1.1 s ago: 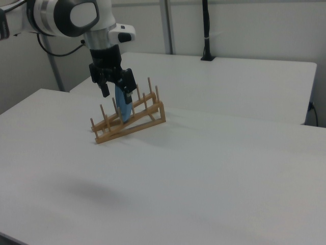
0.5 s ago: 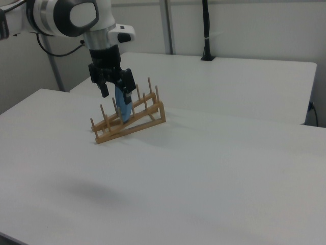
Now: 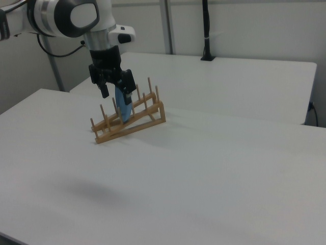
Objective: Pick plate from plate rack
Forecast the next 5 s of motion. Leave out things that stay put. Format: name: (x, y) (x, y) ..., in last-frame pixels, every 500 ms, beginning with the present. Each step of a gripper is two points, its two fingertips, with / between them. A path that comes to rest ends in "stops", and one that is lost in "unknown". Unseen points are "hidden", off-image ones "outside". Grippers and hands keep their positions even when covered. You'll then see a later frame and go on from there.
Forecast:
gripper: (127, 103)/(107, 97) (127, 103)/(107, 97) (129, 104)/(108, 98) (131, 102)/(110, 97) (125, 71)/(105, 71) (125, 61)/(112, 68) (126, 68)/(117, 75) (126, 75)/(117, 82) (127, 82)/(121, 88) (126, 83)/(124, 85) (126, 82)/(124, 83)

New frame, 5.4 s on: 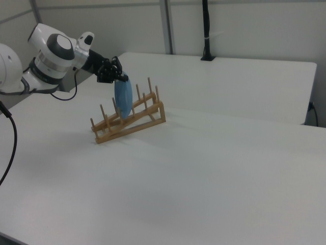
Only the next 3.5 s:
blue plate: (123, 95) (124, 77) (124, 88) (125, 106) (128, 128) (140, 165) (141, 167) (143, 170)
gripper: (126, 78)/(125, 80) (126, 62)/(125, 63) (130, 50)/(129, 51) (138, 86)/(136, 86) (153, 133)/(151, 133) (165, 168)/(163, 168) (172, 177)/(165, 174) (176, 155)/(154, 147)

